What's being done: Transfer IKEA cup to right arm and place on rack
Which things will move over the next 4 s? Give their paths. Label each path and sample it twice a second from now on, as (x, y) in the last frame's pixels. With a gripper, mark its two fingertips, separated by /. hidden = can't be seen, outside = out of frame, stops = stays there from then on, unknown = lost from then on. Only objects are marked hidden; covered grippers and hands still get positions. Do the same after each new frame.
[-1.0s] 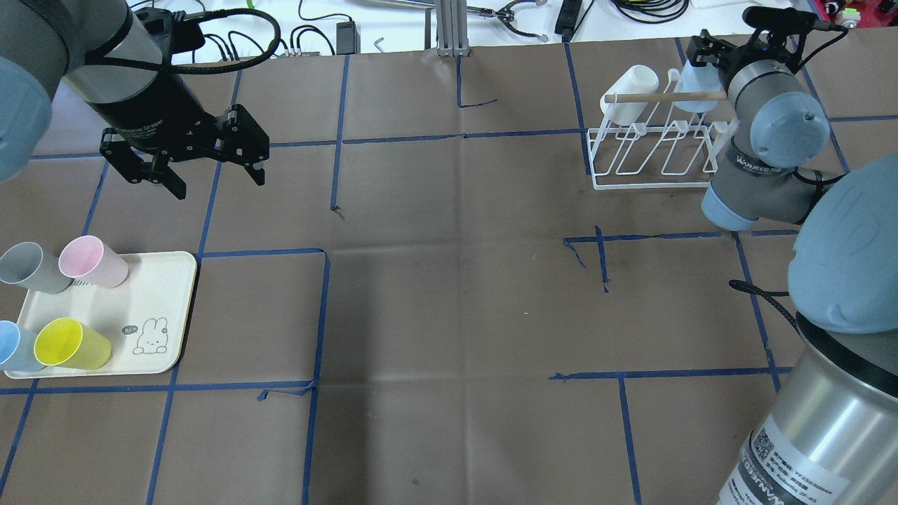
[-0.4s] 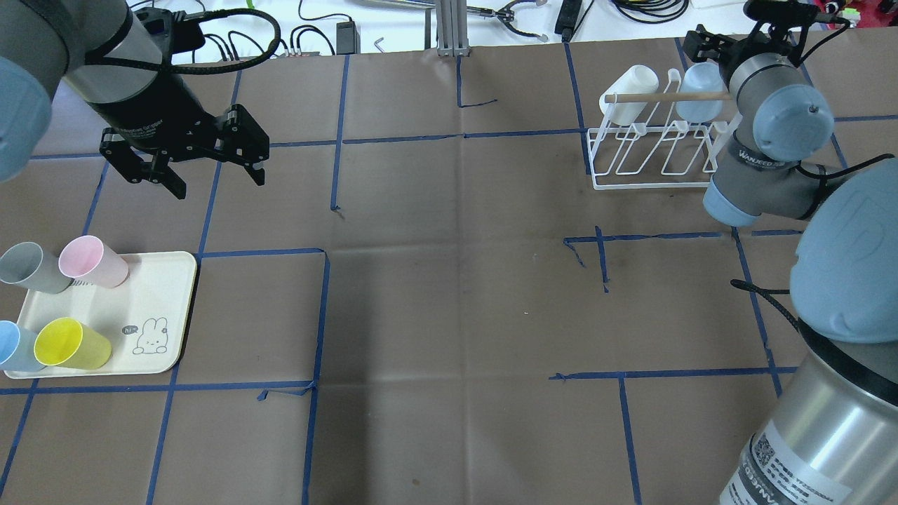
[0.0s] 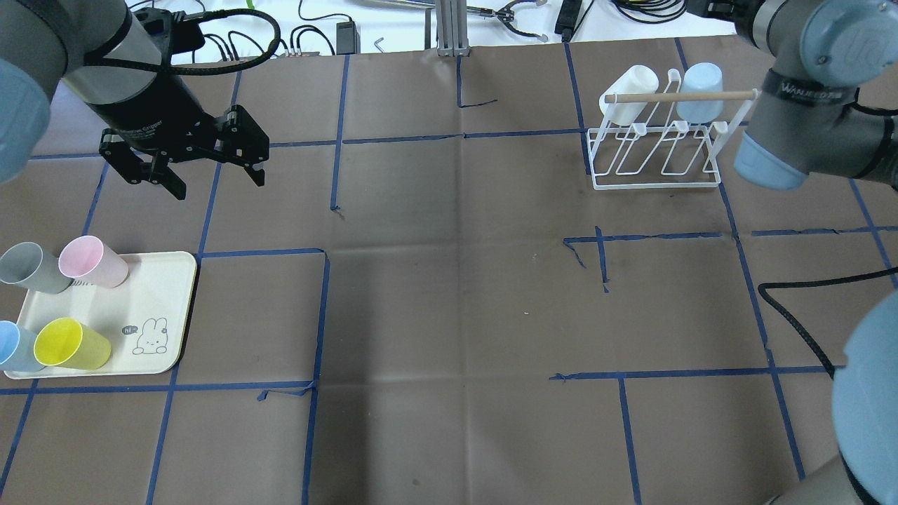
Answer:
robot's right gripper: outside/(761, 2) (680, 12)/(745, 19) (677, 86)/(750, 94) (636, 146)/(717, 148) (618, 174)/(696, 175) (614, 182)/(691, 183) stops

